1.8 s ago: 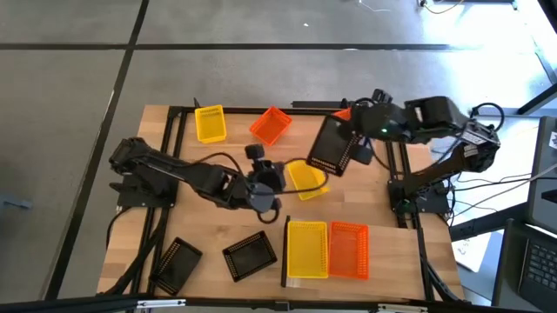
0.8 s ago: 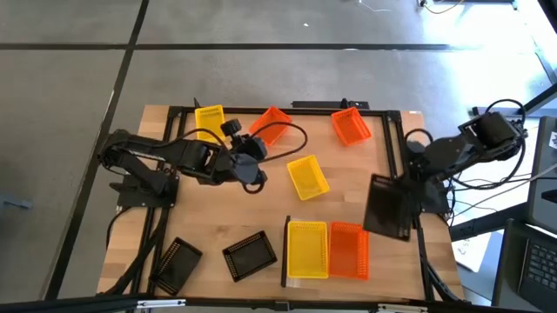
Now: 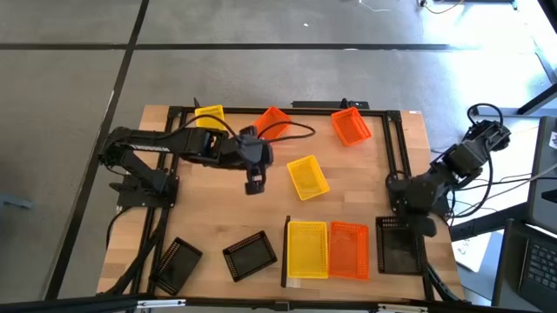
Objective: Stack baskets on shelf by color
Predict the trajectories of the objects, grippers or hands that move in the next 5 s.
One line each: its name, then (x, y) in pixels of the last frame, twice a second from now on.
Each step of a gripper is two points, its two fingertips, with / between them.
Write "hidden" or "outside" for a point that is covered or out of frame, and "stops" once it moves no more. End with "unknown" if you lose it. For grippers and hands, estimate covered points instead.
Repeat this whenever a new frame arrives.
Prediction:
black plastic basket: (399, 245) (394, 249) (394, 255) (399, 260) (397, 259) stops
robot's left gripper: (273, 161)/(273, 165) (273, 178)/(273, 181) (273, 178)/(273, 181) (273, 178)/(273, 181) (273, 178)/(273, 181) (273, 178)/(273, 181) (273, 178)/(273, 181) (273, 178)/(273, 181) (273, 178)/(273, 181) (273, 178)/(272, 181) (255, 177)/(256, 180)
robot's right gripper: (402, 224)/(402, 224) (396, 227)/(396, 227) (398, 232)/(398, 231) (405, 237)/(404, 235) (402, 235)/(402, 233) (401, 236)/(401, 234) (398, 235)/(398, 233) (396, 232)/(396, 231) (395, 232)/(395, 230) (394, 228)/(394, 226) (379, 195)/(379, 194)

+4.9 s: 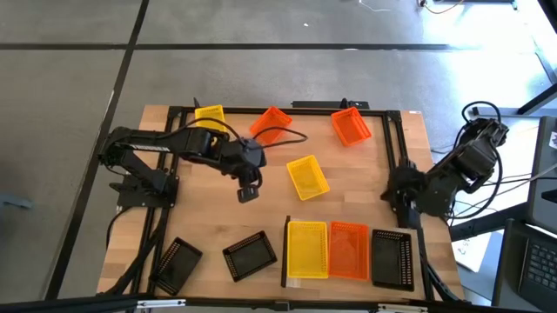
robot's left gripper: (259, 175)/(259, 178) (247, 162)/(249, 164) (253, 134)/(255, 136) (261, 133)/(263, 134) (270, 128)/(272, 128) (274, 132)/(276, 133) (275, 132)/(276, 134) stops
robot's right gripper: (381, 198)/(381, 197) (373, 165)/(374, 164) (382, 145)/(383, 145) (384, 142)/(384, 142) (370, 139)/(371, 138) (366, 131)/(367, 131) (365, 127)/(366, 127) stops

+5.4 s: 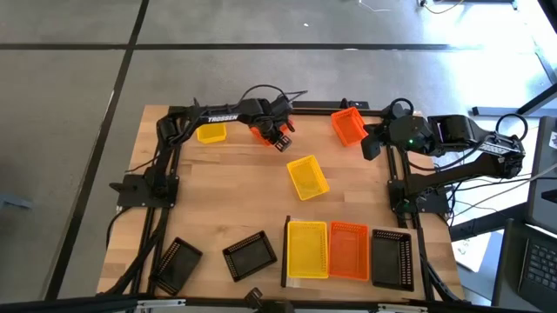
orange plastic basket: (271, 126) (272, 127) (272, 127) (273, 131) (280, 137) (283, 138) (286, 136) (298, 125) (307, 124) (306, 132) (306, 132)
robot's left gripper: (277, 138)/(278, 140) (276, 140)/(278, 141) (273, 138)/(275, 140) (274, 145)/(274, 145) (277, 150)/(277, 150) (277, 150)/(277, 150) (279, 144)/(279, 144) (289, 135)/(289, 135) (293, 134)/(293, 134) (292, 140)/(292, 140) (292, 140)/(292, 140)
robot's right gripper: (363, 127)/(364, 127) (363, 128)/(363, 128) (363, 128)/(363, 128) (363, 128)/(363, 128) (363, 128)/(363, 128) (363, 129)/(363, 128) (358, 133)/(360, 131) (346, 140)/(347, 135) (334, 143)/(333, 138) (326, 146)/(325, 141) (324, 145)/(322, 141)

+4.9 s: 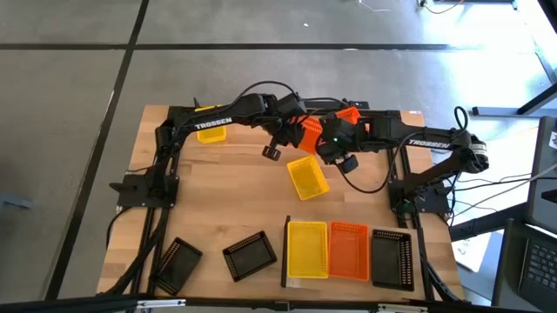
orange plastic basket: (306, 132) (306, 133) (308, 134) (309, 134) (310, 134) (311, 134) (314, 132) (317, 130) (319, 129) (328, 131) (343, 137)
robot's left gripper: (292, 140)/(292, 140) (291, 140)/(291, 140) (291, 139)/(291, 139) (293, 132)/(293, 134) (294, 132)/(293, 135) (296, 136)/(294, 139) (294, 138)/(292, 141) (293, 137)/(291, 140) (293, 128)/(293, 131) (298, 119)/(298, 123) (293, 114)/(294, 117)
robot's right gripper: (325, 145)/(323, 141) (322, 146)/(320, 142) (320, 145)/(319, 144) (319, 144)/(319, 144) (318, 144)/(318, 144) (320, 145)/(320, 145) (321, 145)/(321, 145) (324, 142)/(324, 142) (333, 141)/(333, 141) (340, 144)/(340, 144) (357, 151)/(357, 151)

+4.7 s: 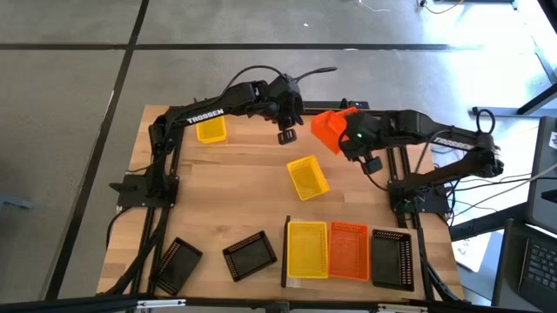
orange plastic basket: (333, 132) (350, 140) (350, 149) (352, 171) (359, 193) (355, 195) (351, 196) (352, 200) (355, 183) (367, 156) (371, 155)
robot's left gripper: (295, 117)/(296, 121) (294, 115)/(295, 118) (293, 115)/(294, 119) (288, 116)/(289, 120) (287, 117)/(288, 121) (287, 118)/(288, 121) (287, 118)/(288, 122) (289, 122)/(289, 126) (289, 125)/(290, 129) stops
robot's right gripper: (348, 145)/(348, 145) (364, 155)/(364, 155) (368, 161)/(368, 161) (372, 176)/(372, 176) (381, 206)/(381, 206) (378, 206)/(378, 206) (377, 202)/(377, 202) (380, 202)/(380, 202) (378, 186)/(378, 186) (397, 166)/(397, 166) (386, 164)/(386, 164)

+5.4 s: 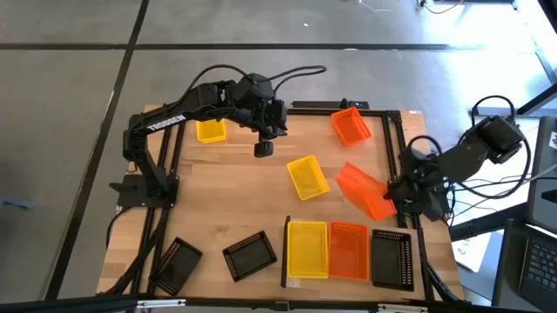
orange plastic basket: (366, 191) (368, 205) (371, 212) (374, 220) (377, 227) (375, 232) (369, 234) (364, 236) (350, 249) stops
robot's left gripper: (287, 130)/(287, 134) (287, 130)/(287, 134) (287, 130)/(287, 134) (287, 130)/(287, 134) (287, 130)/(287, 134) (287, 130)/(287, 134) (287, 130)/(287, 134) (287, 130)/(287, 134) (285, 131)/(285, 135) (285, 131)/(284, 135) (280, 143)/(280, 146)
robot's right gripper: (384, 198)/(384, 198) (382, 217)/(382, 217) (386, 217)/(386, 217) (390, 225)/(390, 225) (390, 230)/(390, 230) (389, 233)/(389, 232) (387, 232)/(386, 230) (383, 231)/(382, 228) (381, 233)/(379, 231) (364, 208)/(363, 205) (367, 174)/(367, 172)

